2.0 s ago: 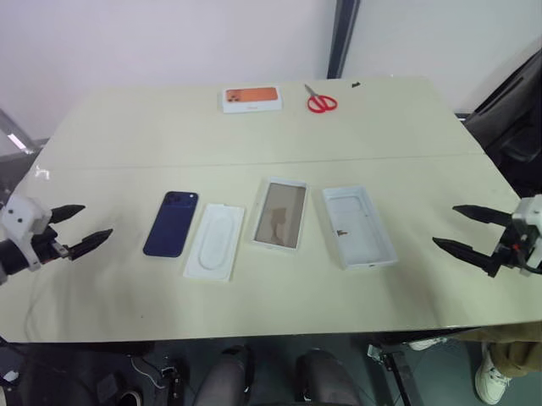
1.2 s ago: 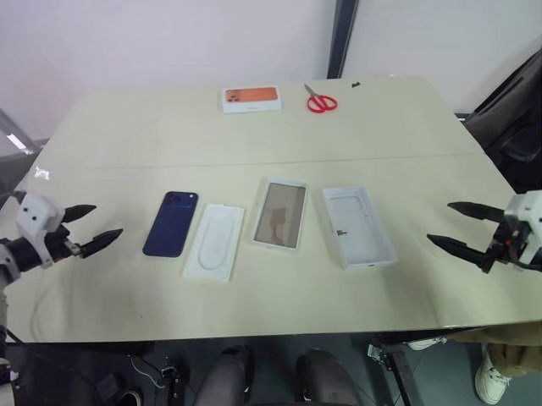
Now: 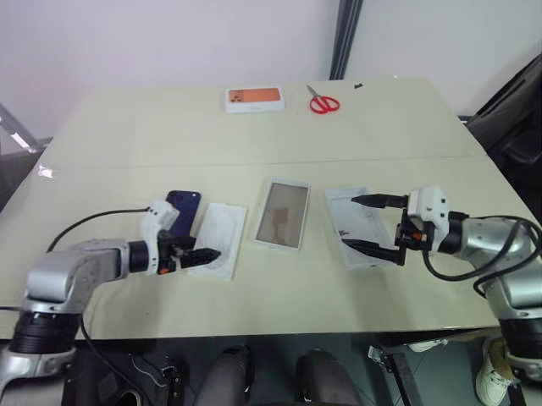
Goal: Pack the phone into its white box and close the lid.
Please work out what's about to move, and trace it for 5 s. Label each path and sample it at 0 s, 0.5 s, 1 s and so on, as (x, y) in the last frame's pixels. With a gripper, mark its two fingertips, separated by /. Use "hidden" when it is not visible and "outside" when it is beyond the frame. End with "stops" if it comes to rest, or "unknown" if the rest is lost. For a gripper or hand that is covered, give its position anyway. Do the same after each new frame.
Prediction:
white insert tray: (217, 241) (221, 239) (220, 240) (223, 241) (226, 242) (226, 229) (226, 209) (224, 203) (239, 197) (262, 211) (257, 211)
white box base: (283, 215) (286, 216) (286, 216) (285, 216) (287, 216) (286, 215) (282, 215) (279, 216) (269, 222) (268, 222) (261, 214)
left gripper: (200, 241)/(221, 253) (212, 235)/(229, 244) (218, 239)/(230, 240) (210, 242)/(217, 241) (211, 245)/(216, 244) (213, 233)/(217, 231) (212, 213)/(216, 211) (210, 208)/(213, 206) (225, 203)/(229, 201) (247, 214)/(251, 212) (258, 215)/(261, 212)
right gripper: (351, 200)/(341, 240) (357, 203)/(345, 242) (356, 201)/(343, 240) (356, 200)/(343, 239) (355, 199)/(342, 238) (326, 207)/(313, 244) (281, 227)/(272, 254) (274, 245)/(269, 251) (257, 250)/(253, 272) (306, 228)/(299, 255) (323, 216)/(313, 240)

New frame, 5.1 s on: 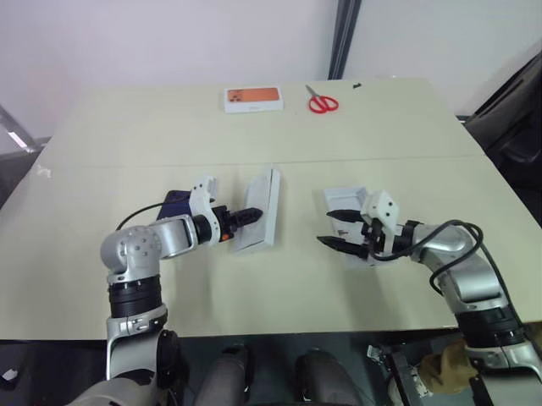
dark blue phone: (172, 223) (172, 223) (172, 223) (170, 224) (169, 224) (169, 224) (169, 224) (164, 225) (166, 227) (174, 230) (183, 230)
white insert tray: (257, 211) (267, 218) (266, 219) (265, 220) (264, 220) (264, 222) (263, 222) stops
white box base: (259, 212) (267, 222) (266, 222) (265, 222) (264, 222) (264, 223) stops
left gripper: (260, 215)/(263, 212) (254, 208)/(260, 206) (203, 195)/(220, 208) (201, 193)/(218, 209) (201, 192)/(218, 209) (200, 190)/(217, 208) (184, 193)/(200, 209) (158, 207)/(171, 215) (154, 219)/(164, 221) (165, 225)/(173, 224) (175, 228)/(182, 225)
right gripper: (326, 214)/(316, 238) (318, 206)/(307, 228) (277, 182)/(276, 184) (260, 206)/(259, 208) (254, 224)/(253, 226) (250, 222)/(250, 225) (257, 203)/(256, 206) (229, 193)/(228, 195) (208, 197)/(206, 200) (203, 215)/(201, 218) (203, 224)/(202, 228)

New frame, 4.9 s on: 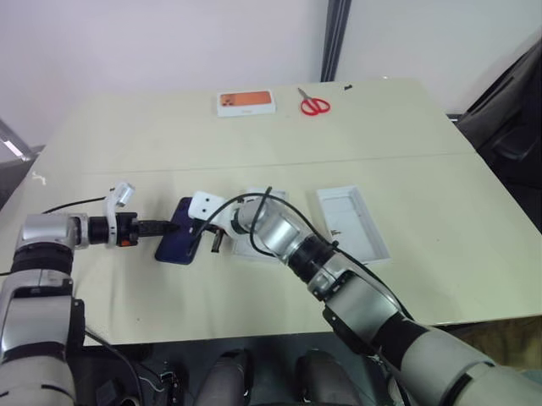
dark blue phone: (181, 231) (192, 228) (196, 226) (194, 222) (190, 223) (192, 222) (193, 218) (197, 204) (215, 189) (207, 196) (207, 196)
left gripper: (174, 228)/(180, 226) (183, 225)/(189, 223) (192, 223)/(199, 220) (203, 220)/(210, 217) (196, 221)/(202, 218) (192, 224)/(196, 221) (194, 218)/(198, 216) (197, 204)/(202, 200) (215, 189)/(218, 186) (207, 196)/(211, 194) (208, 197)/(212, 195)
right gripper: (202, 225)/(200, 228) (209, 221)/(208, 224) (213, 219)/(212, 222) (211, 219)/(210, 222) (209, 219)/(208, 222) (209, 219)/(208, 222) (222, 213)/(218, 221) (253, 199)/(242, 220) (263, 232)/(255, 259) (255, 243)/(252, 261) (257, 247)/(255, 266)

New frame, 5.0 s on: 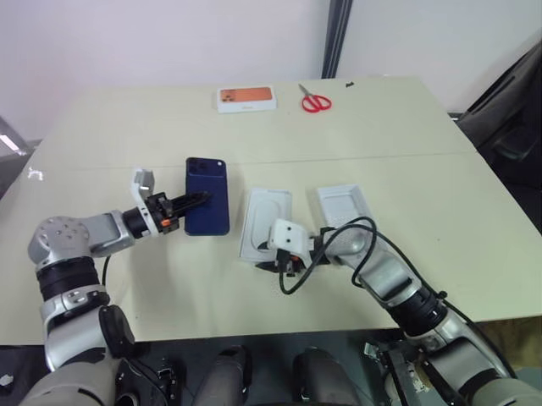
dark blue phone: (207, 196) (209, 198) (225, 205) (258, 220) (267, 227) (272, 230) (277, 232) (292, 231) (316, 228) (330, 227) (327, 226)
white insert tray: (266, 225) (270, 236) (274, 233) (275, 233) (277, 233) (278, 233) (279, 233) (293, 232) (317, 229) (331, 227) (328, 227)
white box base: (266, 227) (270, 238) (274, 234) (275, 234) (277, 234) (278, 234) (279, 234) (293, 233) (317, 230) (331, 228) (328, 228)
white box lid with blue phone picture: (354, 225) (352, 225) (356, 226) (357, 227) (360, 227) (361, 227) (361, 227) (371, 226) (387, 223) (397, 221) (393, 220)
left gripper: (208, 197)/(212, 195) (211, 200)/(214, 197) (226, 206)/(229, 203) (259, 221)/(263, 218) (260, 225)/(263, 223) (251, 228)/(254, 227) (241, 231)/(246, 230) (258, 228)/(262, 227) (287, 227)/(290, 226) (301, 223)/(305, 224) (278, 208)/(290, 217)
right gripper: (257, 247)/(255, 266) (263, 262)/(262, 282) (271, 244)/(271, 263) (321, 213)/(315, 229) (326, 209)/(321, 221) (318, 215)/(315, 222) (310, 220)/(309, 223) (320, 223)/(319, 225) (338, 219)/(338, 221) (355, 213)/(352, 217) (370, 191)/(358, 206)

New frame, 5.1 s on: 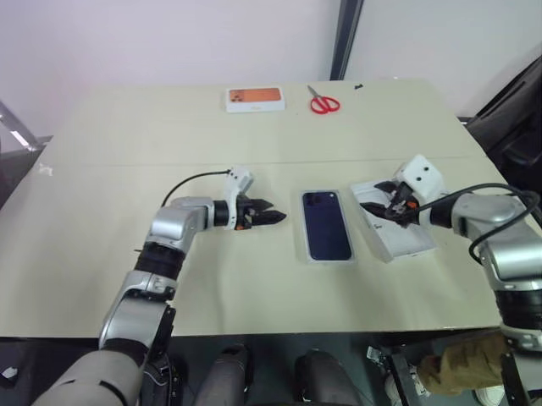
white box lid with blue phone picture: (392, 220) (392, 220) (392, 220) (391, 220) (387, 217) (357, 158) (285, 163) (275, 216) (296, 219) (313, 227) (318, 228)
left gripper: (274, 205)/(287, 216) (258, 204)/(265, 237) (257, 211)/(260, 249) (258, 219)/(260, 259) (259, 216)/(263, 255) (255, 195)/(264, 229) (245, 184)/(260, 210) (255, 194)/(263, 206) (287, 213)/(290, 215) (304, 215)/(306, 217) (280, 230)/(282, 231)
right gripper: (373, 186)/(359, 204) (371, 211)/(356, 237) (368, 225)/(353, 242) (370, 232)/(358, 237) (371, 230)/(368, 232) (341, 169)/(339, 171) (281, 175)/(279, 173) (272, 222)/(269, 221) (305, 209)/(300, 209) (362, 193)/(350, 198) (342, 215)/(341, 217)

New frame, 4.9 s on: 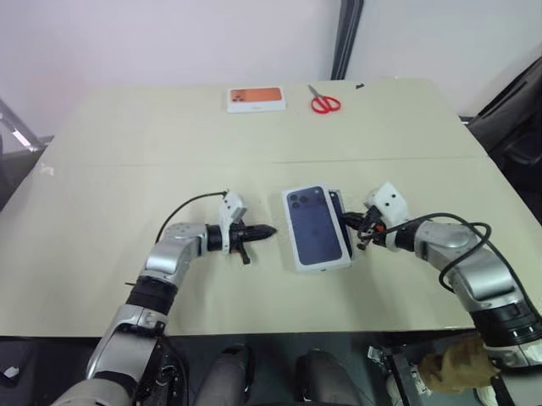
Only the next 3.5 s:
white box lid with blue phone picture: (316, 228) (326, 227) (335, 220) (334, 221) (333, 223) (333, 223) (334, 228) (329, 228)
left gripper: (275, 229)/(278, 231) (298, 232)/(301, 233) (307, 222)/(309, 223) (304, 222)/(307, 223) (303, 222)/(306, 223) (305, 200)/(307, 200) (325, 211)/(328, 213) (286, 199)/(298, 217)
right gripper: (341, 216)/(340, 217) (346, 211)/(346, 213) (357, 209)/(356, 211) (358, 217)/(357, 219) (357, 221)/(357, 222) (366, 195)/(365, 197) (334, 218)/(333, 220) (351, 206)/(339, 219)

